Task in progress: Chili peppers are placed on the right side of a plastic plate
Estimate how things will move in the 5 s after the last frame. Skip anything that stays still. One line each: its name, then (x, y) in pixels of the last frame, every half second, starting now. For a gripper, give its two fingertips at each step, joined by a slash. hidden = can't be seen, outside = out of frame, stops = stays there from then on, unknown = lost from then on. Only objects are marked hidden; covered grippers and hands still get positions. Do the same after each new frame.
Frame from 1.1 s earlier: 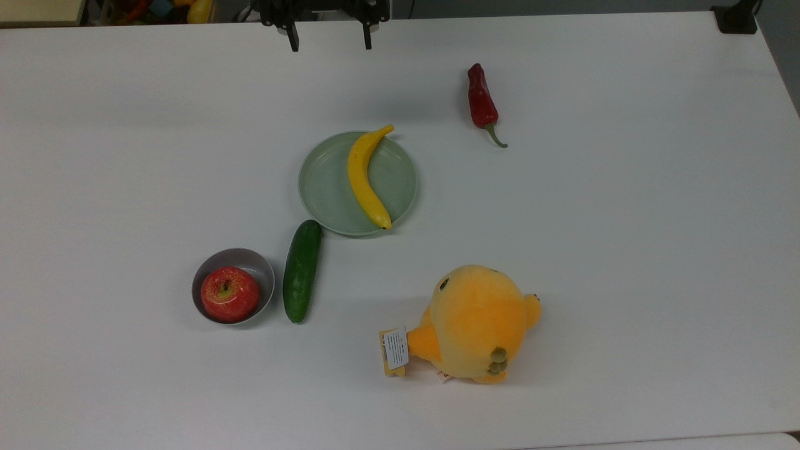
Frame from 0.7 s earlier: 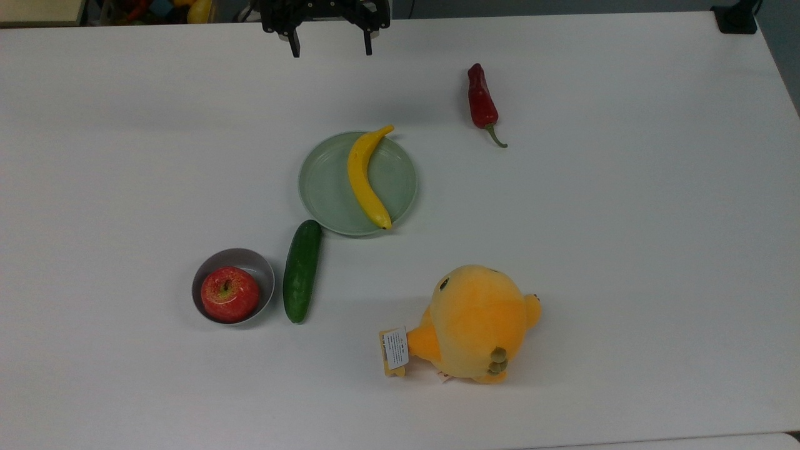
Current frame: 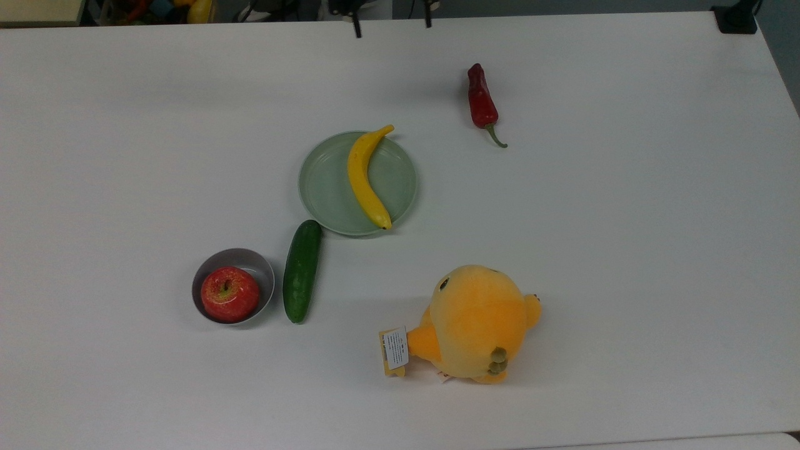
red chili pepper: (482, 103) (482, 103) (482, 103) (482, 103) (482, 103) (481, 103) (480, 105) (457, 114) (381, 122) (308, 135) (266, 155)
gripper: (361, 33)/(425, 24) (424, 25)/(484, 16) (449, 52)/(504, 43) (452, 79)/(502, 70) (453, 98)/(500, 88) (461, 103)/(493, 95) (468, 106)/(487, 102) (445, 115)/(467, 113) (381, 124)/(404, 124) (291, 138)/(314, 140) (256, 157)/(278, 159)

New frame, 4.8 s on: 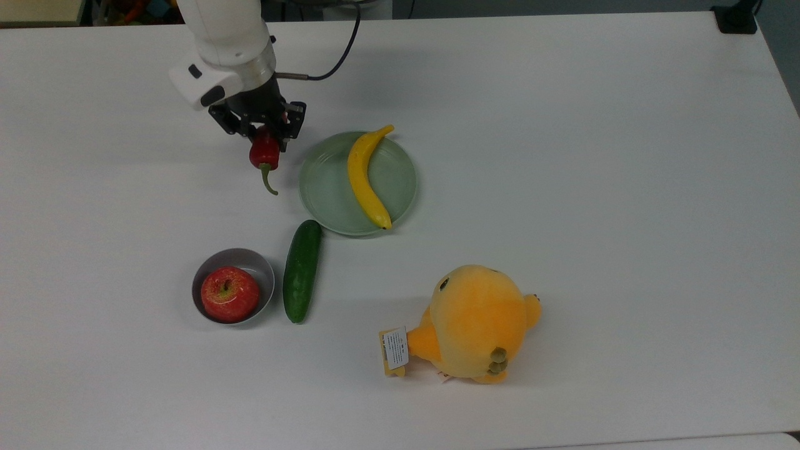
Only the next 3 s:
red chili pepper: (268, 144) (264, 171) (268, 181) stops
gripper: (260, 145)/(283, 147) (255, 172)/(277, 173) (245, 169)/(290, 173) (236, 159)/(292, 163) (239, 122)/(298, 128) (277, 57)/(342, 59) (267, 56)/(335, 58)

